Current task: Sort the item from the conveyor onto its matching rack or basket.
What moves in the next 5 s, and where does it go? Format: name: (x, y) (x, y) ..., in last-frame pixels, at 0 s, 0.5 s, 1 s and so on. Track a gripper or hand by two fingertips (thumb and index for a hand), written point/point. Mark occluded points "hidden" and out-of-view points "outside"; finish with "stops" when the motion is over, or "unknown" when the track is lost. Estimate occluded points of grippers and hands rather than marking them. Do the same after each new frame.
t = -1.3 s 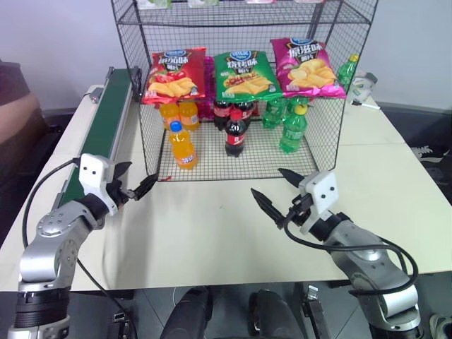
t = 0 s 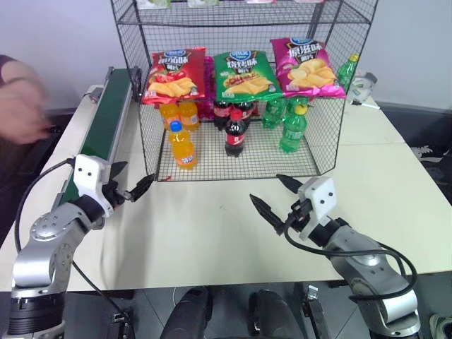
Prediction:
orange soda bottle with blue cap: (182, 146) (182, 146) (122, 108) (89, 72) (98, 72) (98, 86) (93, 103) (87, 120) (76, 145) (65, 170) (79, 158)
left gripper: (128, 162)/(155, 174) (128, 157)/(156, 168) (126, 164)/(154, 174) (117, 165)/(146, 174) (113, 164)/(143, 171) (72, 162)/(108, 164) (40, 162)/(82, 160) (39, 165)/(81, 161) (40, 164)/(80, 160) (42, 163)/(80, 158) (63, 146)/(93, 142)
right gripper: (249, 194)/(276, 174) (249, 192)/(276, 172) (247, 195)/(273, 176) (243, 195)/(269, 173) (242, 193)/(268, 171) (242, 191)/(268, 170) (241, 190)/(266, 169) stops
human hand: (47, 113)/(54, 127) (164, 117)/(184, 108) (93, 74)/(117, 67) (63, 50)/(82, 46) (74, 51)/(91, 50) outside outside outside outside outside outside

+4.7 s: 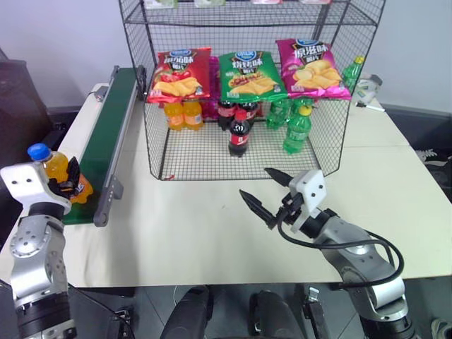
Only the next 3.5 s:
orange soda bottle with blue cap: (64, 175) (89, 146) (166, 153) (177, 150) (182, 149) (180, 150) stops
left gripper: (45, 162)/(74, 157) (75, 136)/(106, 131) (155, 143)/(177, 141) (165, 139)/(186, 138) (159, 139)/(187, 139) (145, 143)/(172, 148) (130, 147)/(157, 157) (119, 157)/(146, 170)

